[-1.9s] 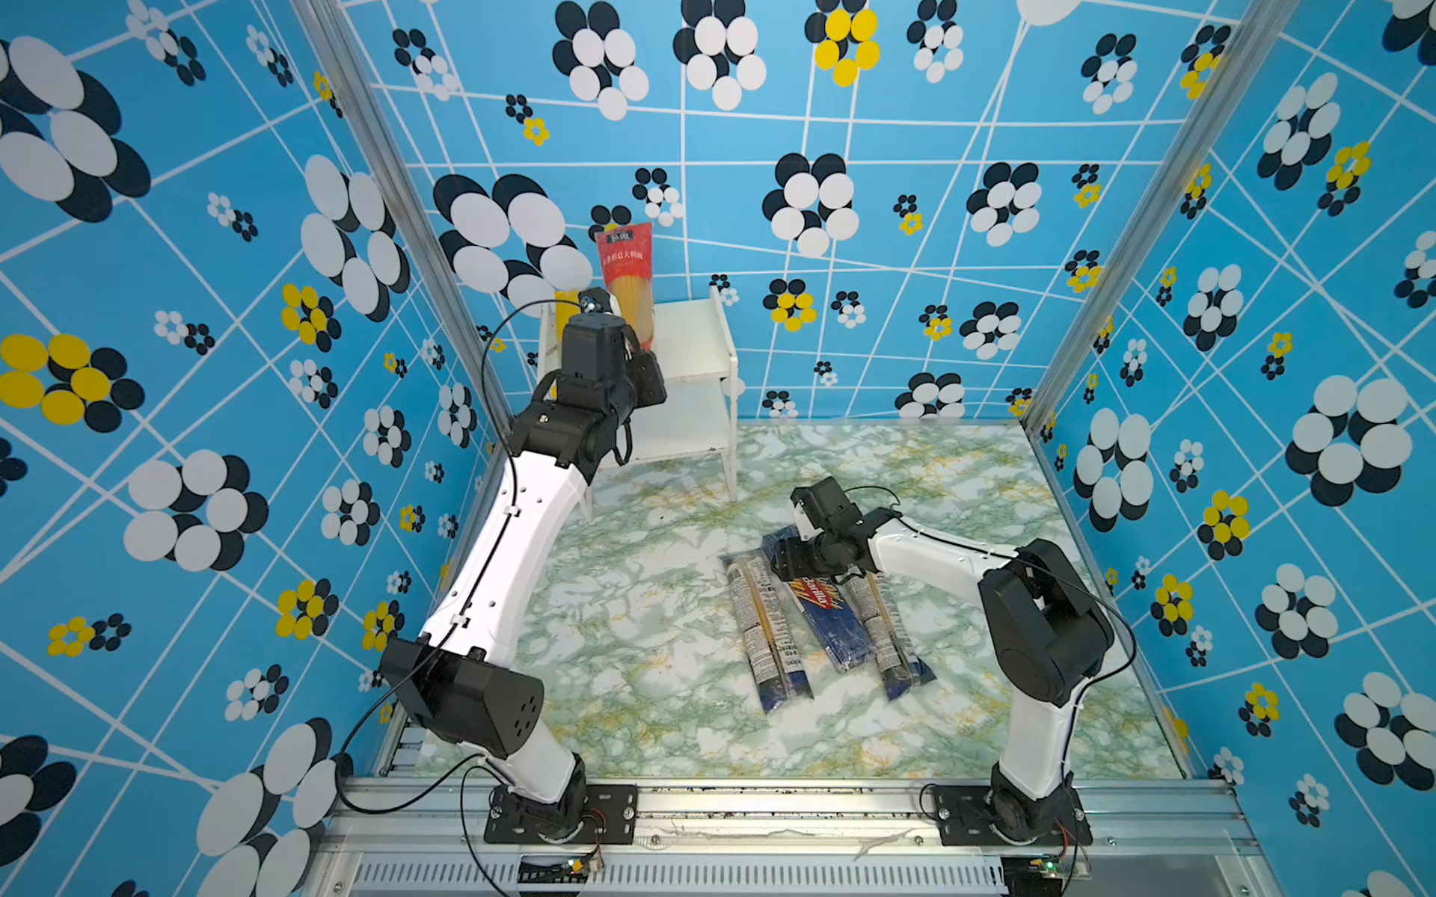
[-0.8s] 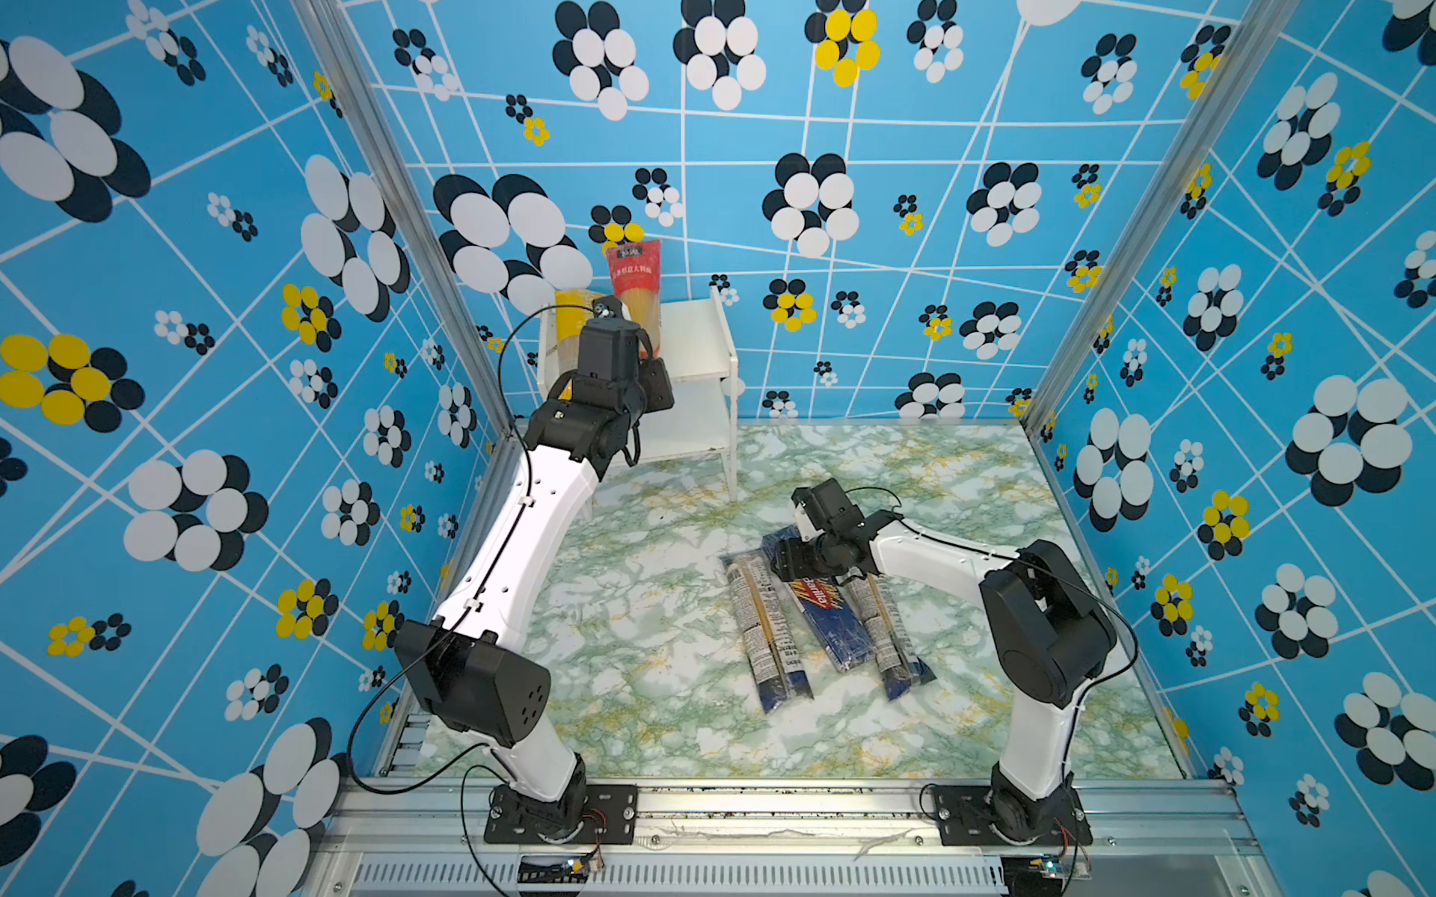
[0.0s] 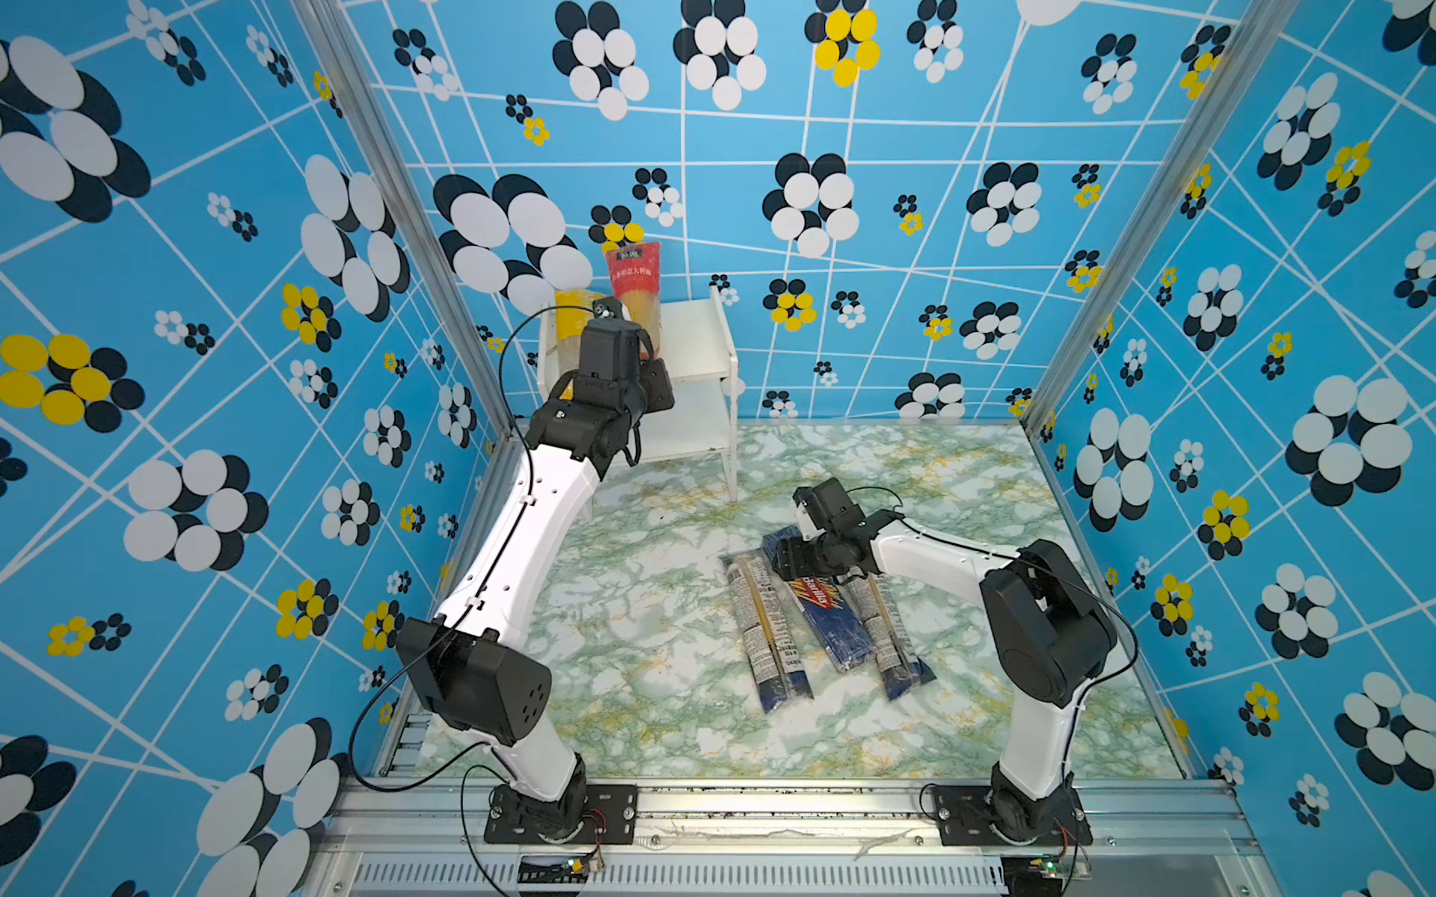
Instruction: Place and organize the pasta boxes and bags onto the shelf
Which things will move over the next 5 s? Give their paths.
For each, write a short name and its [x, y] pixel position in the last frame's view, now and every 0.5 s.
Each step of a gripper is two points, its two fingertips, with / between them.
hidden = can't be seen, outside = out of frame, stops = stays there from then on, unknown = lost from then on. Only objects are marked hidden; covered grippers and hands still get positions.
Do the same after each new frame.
robot's left gripper: [639, 370]/[654, 366] [638, 370]/[653, 366] [635, 368]/[653, 364] [634, 362]/[652, 358] [621, 344]/[656, 335] [611, 333]/[667, 320] [605, 325]/[670, 310] [625, 392]/[691, 386] [619, 510]/[678, 501] [616, 563]/[672, 550] [625, 587]/[679, 576]
robot's right gripper: [774, 567]/[807, 564] [774, 567]/[807, 564] [774, 567]/[807, 564] [774, 567]/[807, 564] [774, 567]/[807, 564] [775, 569]/[810, 564] [781, 574]/[817, 569] [786, 581]/[826, 574] [752, 631]/[788, 612] [752, 641]/[787, 623] [751, 648]/[783, 633]

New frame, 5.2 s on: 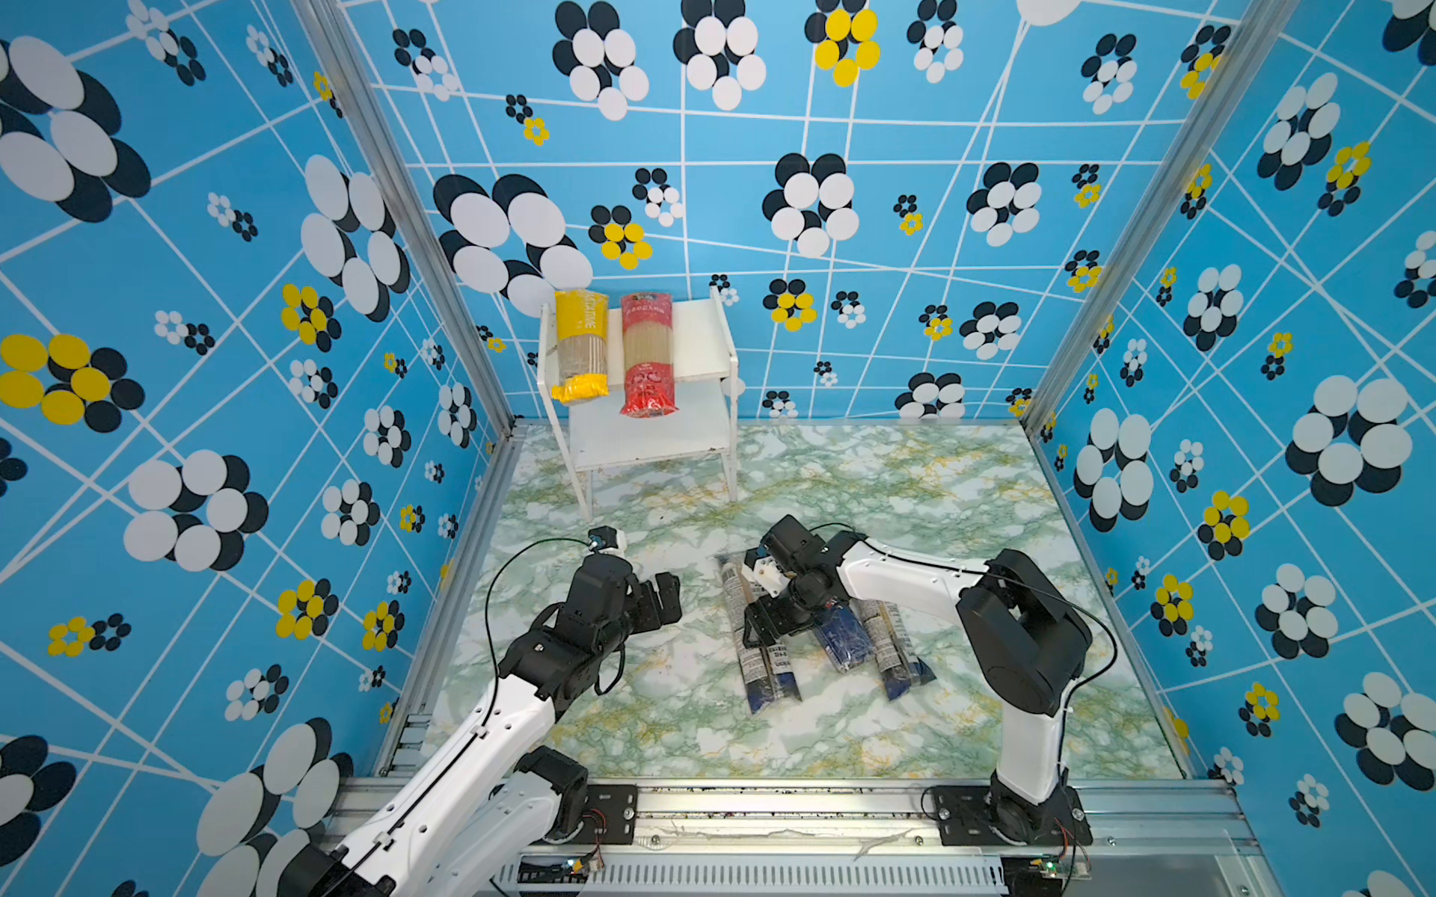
clear and navy spaghetti bag: [756, 628] [718, 621] [718, 621] [718, 621] [722, 611] [737, 583] stops
robot's left gripper: [625, 590]/[679, 579] [623, 591]/[677, 579] [619, 598]/[672, 585] [614, 603]/[667, 588] [612, 605]/[666, 589] [618, 607]/[670, 592] [644, 599]/[696, 592] [672, 602]/[724, 603] [698, 600]/[751, 602] [717, 604]/[769, 605] [723, 609]/[775, 607]
robot's right gripper: [745, 645]/[776, 633] [704, 620]/[734, 617] [695, 612]/[733, 601] [688, 610]/[726, 595] [699, 594]/[731, 589] [725, 553]/[757, 558] [727, 551]/[767, 558] [747, 553]/[792, 554] [770, 554]/[818, 553] [782, 556]/[830, 556] [787, 559]/[835, 559]

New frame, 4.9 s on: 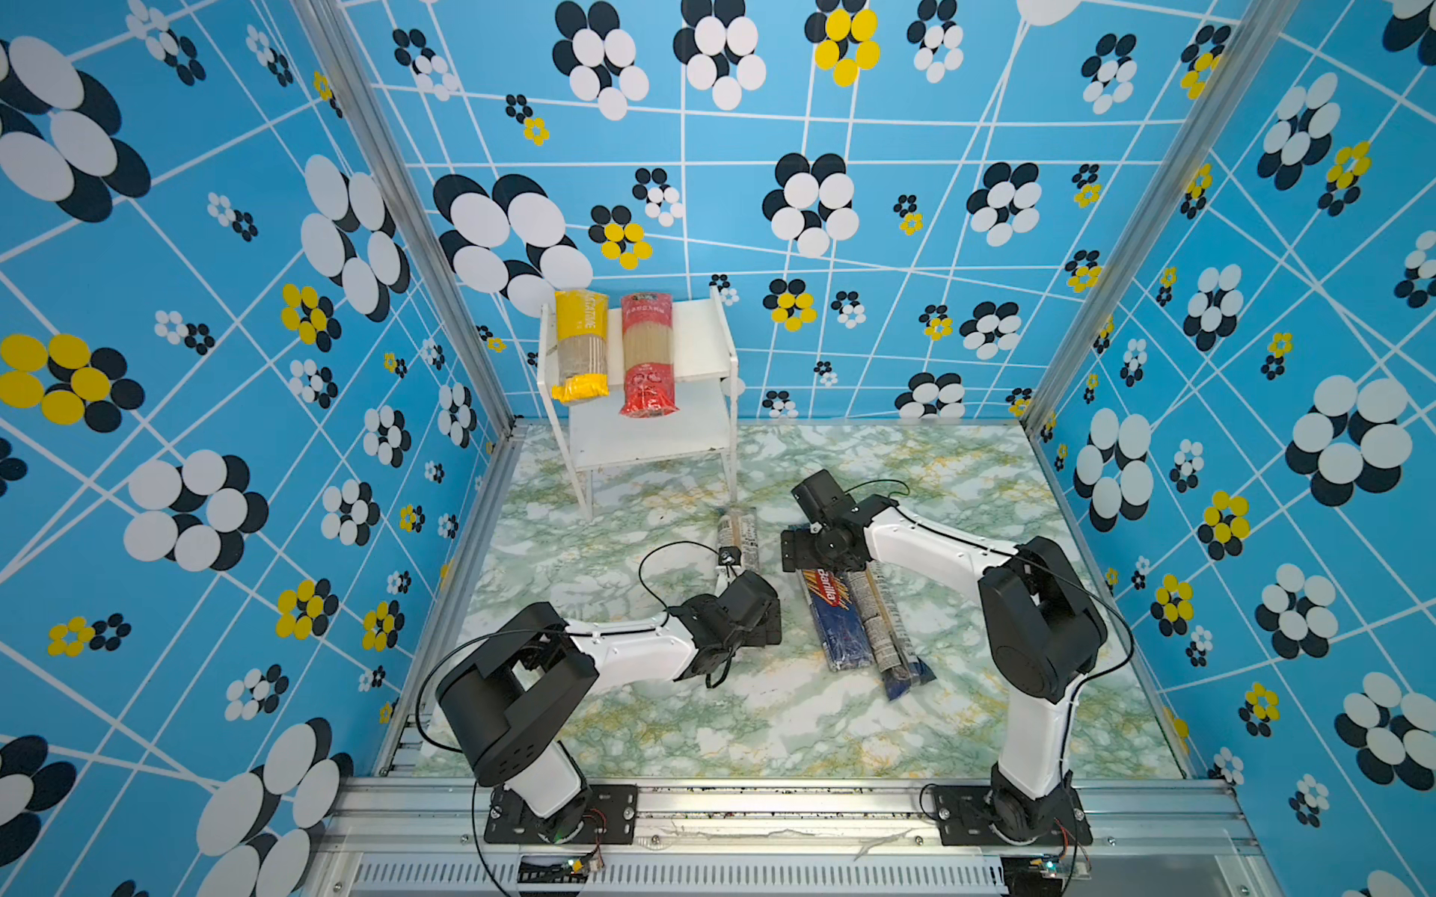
clear and navy spaghetti bag: [738, 581] [738, 581] [738, 581] [722, 579] [720, 579] [722, 577] [721, 574] [718, 575] [715, 579] [724, 574] [745, 545]
robot's left gripper: [723, 609]/[775, 608] [718, 612]/[770, 610] [707, 615]/[760, 613] [678, 621]/[731, 618] [676, 621]/[729, 620] [683, 619]/[729, 621] [706, 614]/[723, 614] [706, 614]/[723, 614] [700, 620]/[718, 620] [706, 615]/[723, 612] [725, 596]/[738, 592]

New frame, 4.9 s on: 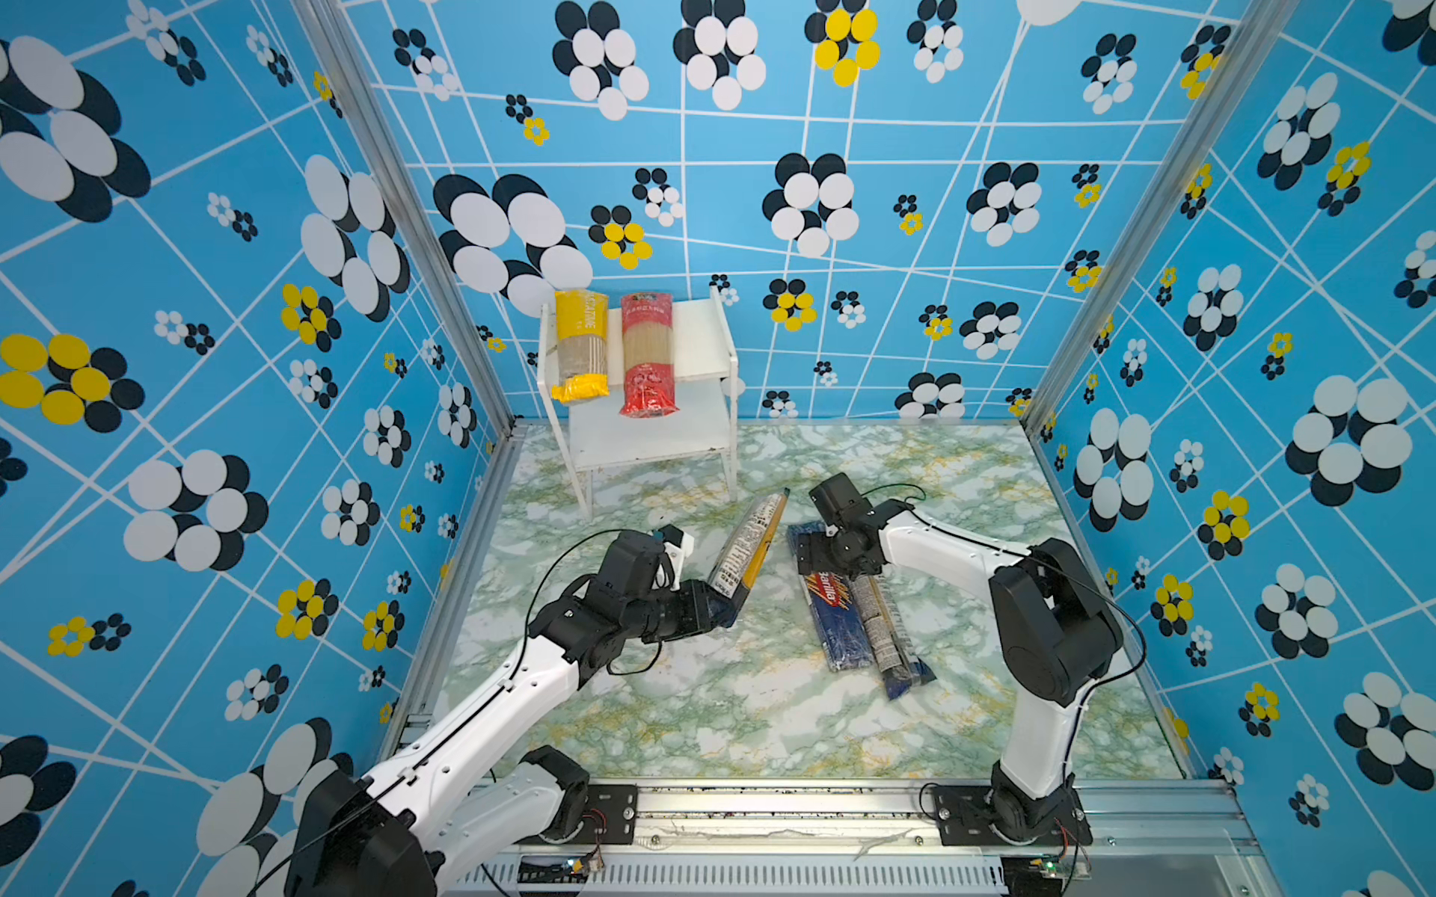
clear and navy spaghetti bag: [743, 558] [754, 491] [740, 417] [719, 346] [708, 292] [709, 285] [707, 296] [705, 305] [705, 314] stops
robot's left gripper: [721, 606]/[735, 602] [728, 555]/[740, 553] [723, 493]/[736, 492] [713, 408]/[728, 403] [715, 363]/[734, 357] [709, 351]/[730, 344] [706, 357]/[727, 351] [702, 362]/[723, 356] [700, 366]/[720, 361] stops

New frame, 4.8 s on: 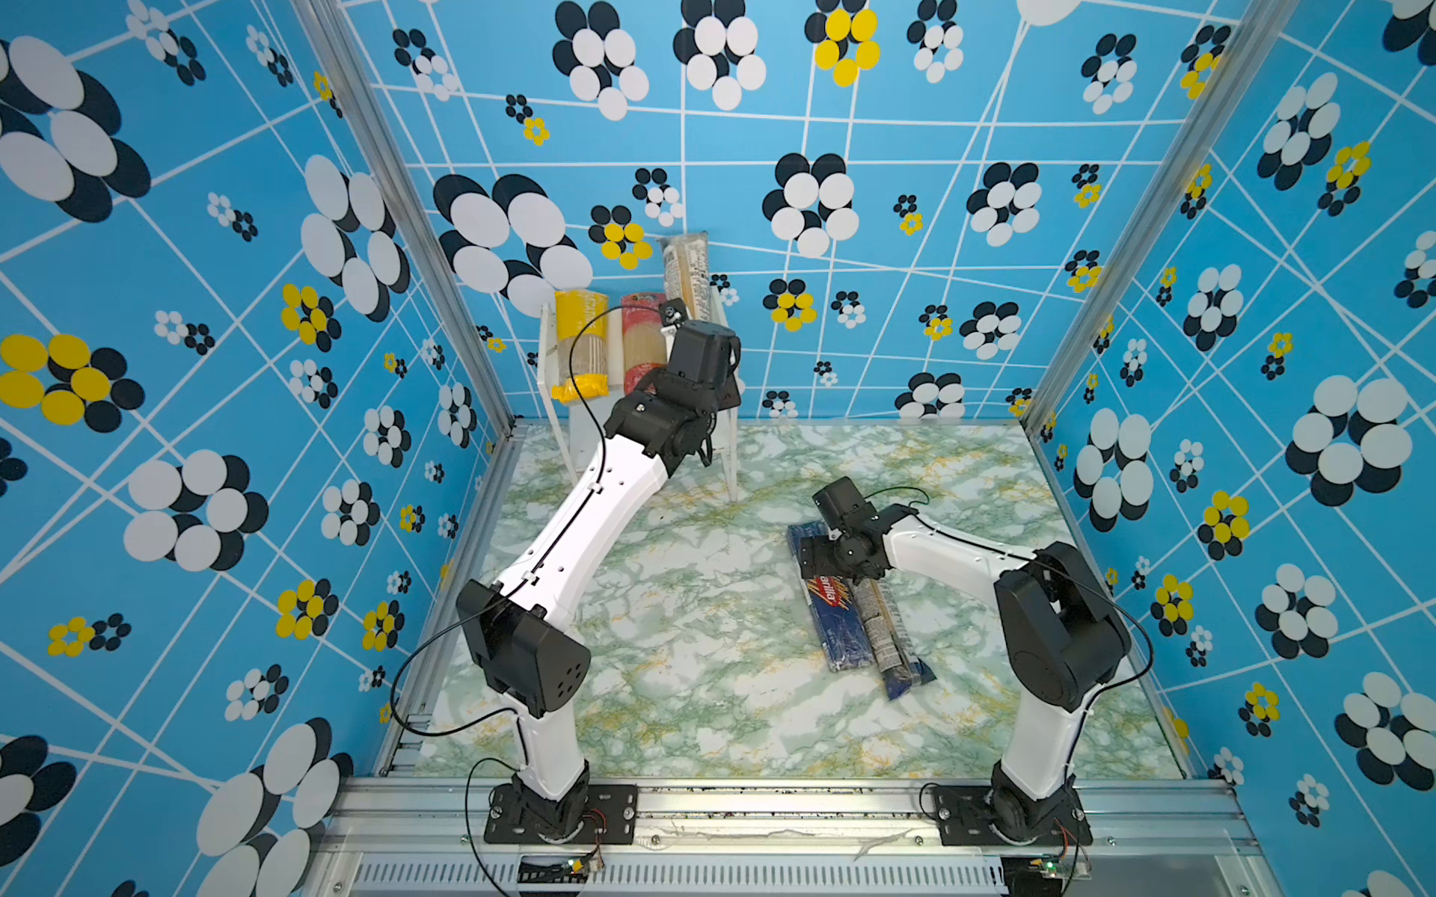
clear and navy spaghetti bag: [698, 316] [701, 331] [702, 343] stops
blue Barilla spaghetti pack: [830, 597] [830, 597] [830, 597] [830, 597] [830, 597] [830, 597] [830, 597] [830, 597] [822, 595] [808, 592] [801, 593]
robot's left gripper: [690, 370]/[711, 364] [690, 370]/[711, 364] [682, 357]/[713, 347] [680, 346]/[713, 334] [686, 346]/[731, 337] [667, 445]/[720, 439] [648, 514]/[707, 506] [639, 554]/[696, 545] [637, 563]/[694, 555] [643, 568]/[699, 561] [647, 570]/[702, 563]
robot's right gripper: [805, 565]/[853, 565] [805, 565]/[853, 565] [805, 565]/[853, 565] [805, 565]/[853, 565] [805, 566]/[853, 565] [824, 570]/[874, 566] [851, 595]/[903, 588] [847, 594]/[898, 588] [840, 597]/[890, 589] [819, 592]/[869, 583] [814, 596]/[863, 580]

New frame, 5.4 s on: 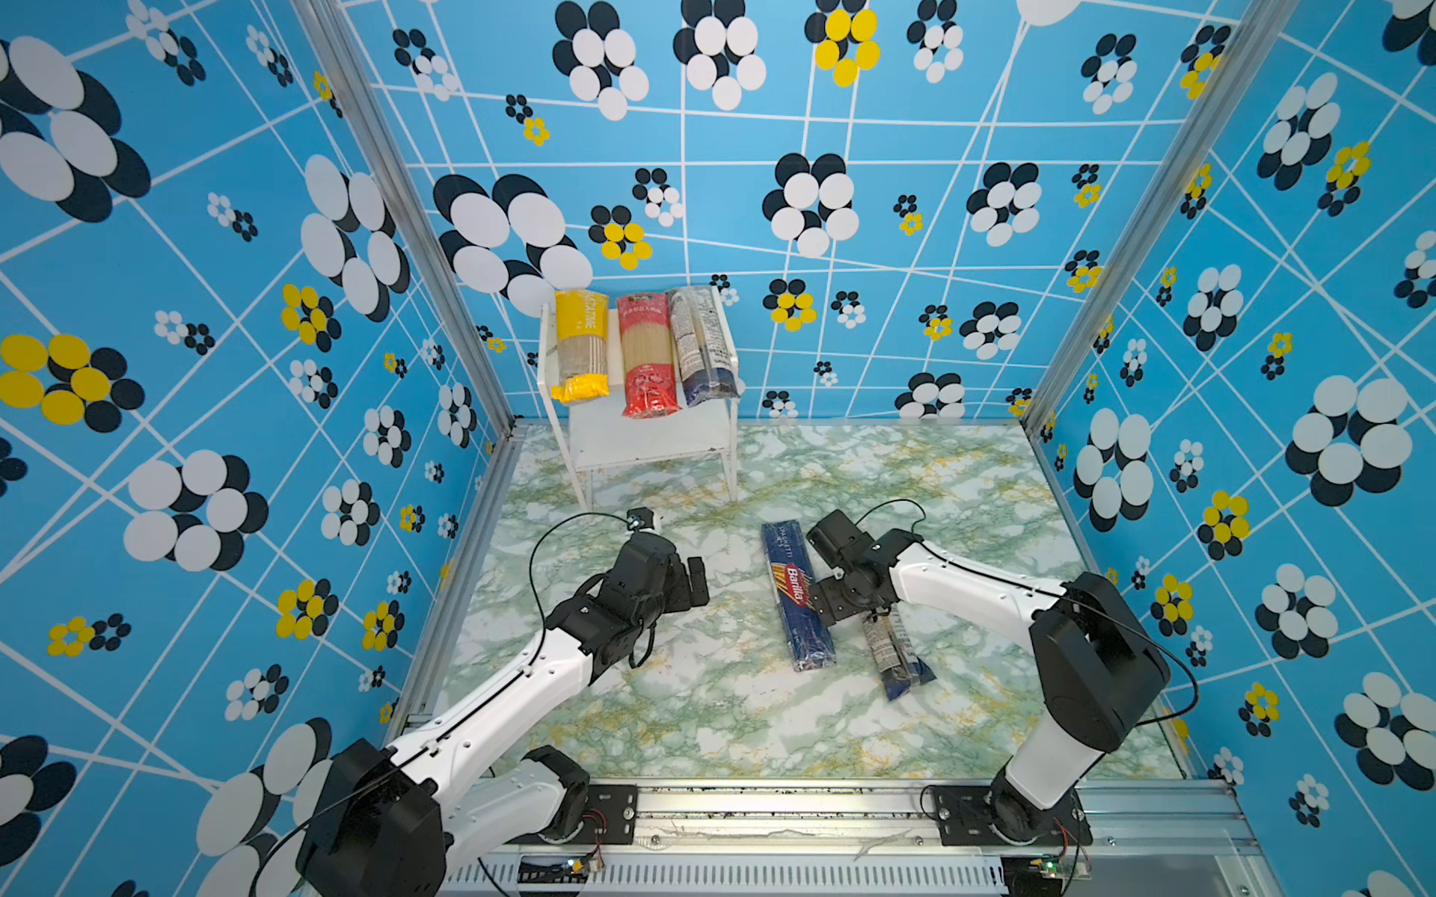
blue Barilla spaghetti pack: [797, 594] [788, 594] [769, 592] stops
clear and navy spaghetti bag: [880, 617] [880, 617] [880, 617] [880, 617] [880, 617] [878, 617] [856, 613] [820, 604] stops
robot's left gripper: [649, 572]/[704, 565] [650, 573]/[704, 566] [649, 581]/[703, 573] [649, 583]/[703, 575] [649, 582]/[703, 575] [649, 583]/[703, 575] [641, 583]/[695, 574] [647, 581]/[701, 574] [684, 589]/[735, 591] [717, 596]/[767, 605] [728, 592]/[779, 604]
robot's right gripper: [825, 607]/[874, 588] [825, 618]/[873, 596] [782, 622]/[828, 597] [805, 602]/[854, 580] [907, 588]/[965, 581] [920, 622]/[978, 612] [886, 637]/[940, 622] [830, 629]/[882, 616] [830, 615]/[882, 602] [832, 603]/[885, 592] [836, 605]/[890, 596]

